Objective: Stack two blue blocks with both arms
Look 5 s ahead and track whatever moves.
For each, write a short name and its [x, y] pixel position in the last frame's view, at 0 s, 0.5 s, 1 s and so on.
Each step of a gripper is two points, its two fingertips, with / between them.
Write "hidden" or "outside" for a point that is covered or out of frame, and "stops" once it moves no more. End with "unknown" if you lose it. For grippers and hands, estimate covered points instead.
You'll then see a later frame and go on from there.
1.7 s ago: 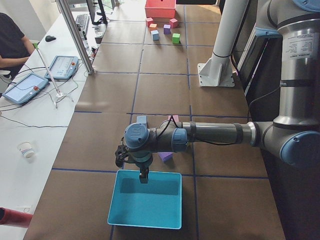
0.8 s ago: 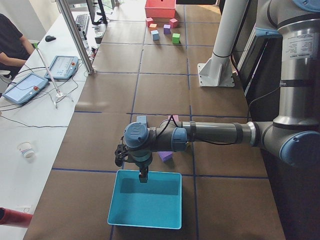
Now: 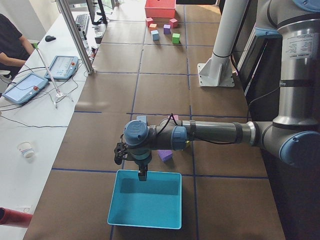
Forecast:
light blue block: [155, 35] [155, 35] [155, 35] [155, 35] [155, 35] [155, 35] [155, 35] [155, 35] [155, 37] [153, 46] [151, 55]
robot's left gripper: [146, 177]/[147, 159] [145, 176]/[146, 157] [144, 175]/[146, 156] [144, 175]/[146, 156] [144, 174]/[146, 156] [144, 174]/[146, 156] [144, 174]/[146, 156] [144, 174]/[146, 156] [144, 174]/[145, 155] [143, 172]/[145, 154] [143, 171]/[145, 153]
robot's right gripper: [158, 0]/outside [154, 3]/outside [154, 11]/[152, 7] [154, 20]/[153, 15] [154, 27]/[152, 22] [153, 33]/[151, 28] [154, 36]/[152, 31] [156, 37]/[153, 32] [154, 36]/[153, 33] [150, 36]/[149, 33] [149, 52]/[149, 48]

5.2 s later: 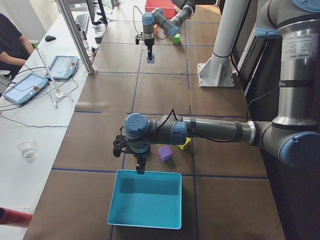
light blue block: [150, 58] [152, 63] [154, 68] [154, 71] stops
robot's left gripper: [143, 171]/[145, 152] [143, 170]/[145, 152] [143, 170]/[145, 152] [143, 170]/[145, 152] [143, 170]/[145, 152] [142, 168]/[144, 150] [135, 148]/[139, 132] [137, 131]/[140, 118] [140, 125]/[142, 114] [142, 126]/[144, 115] [143, 127]/[144, 116]
robot's right gripper: [150, 60]/[150, 56] [154, 70]/[154, 65] [154, 72]/[155, 67] [154, 72]/[154, 68] [154, 73]/[154, 66] [151, 67]/[152, 60] [148, 45]/[149, 39] [144, 24]/[144, 19] [143, 14]/[142, 9] [144, 10]/[142, 4] [144, 9]/[142, 4]

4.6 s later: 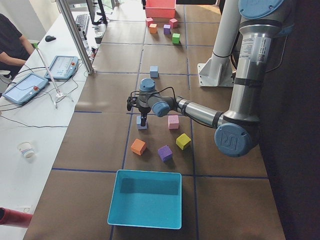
light blue block: [142, 122] [143, 119] [143, 115] [143, 103] [143, 82] [144, 65] [147, 63] [151, 62] [152, 63] stops
robot's left gripper: [143, 126]/[144, 115] [143, 127]/[144, 117] [144, 124]/[145, 117] [144, 104]/[144, 98] [143, 79]/[143, 74] [145, 65]/[145, 60] [150, 62]/[150, 58] [152, 64]/[153, 59] [153, 65]/[154, 60] stops
robot's right gripper: [144, 9]/[142, 4] [144, 9]/[143, 4] [145, 8]/[144, 3] [152, 5]/[150, 1] [161, 4]/outside stops

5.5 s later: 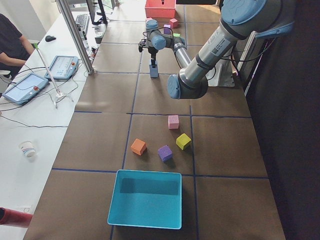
robot's left gripper: [154, 68]/[154, 62] [153, 68]/[154, 60] [153, 61]/[154, 53] [148, 64]/[149, 56] [132, 91]/[138, 82] [127, 129]/[134, 116] [136, 167]/[142, 150] [141, 177]/[145, 160] [141, 180]/[144, 161] [143, 181]/[146, 163] [144, 181]/[146, 163]

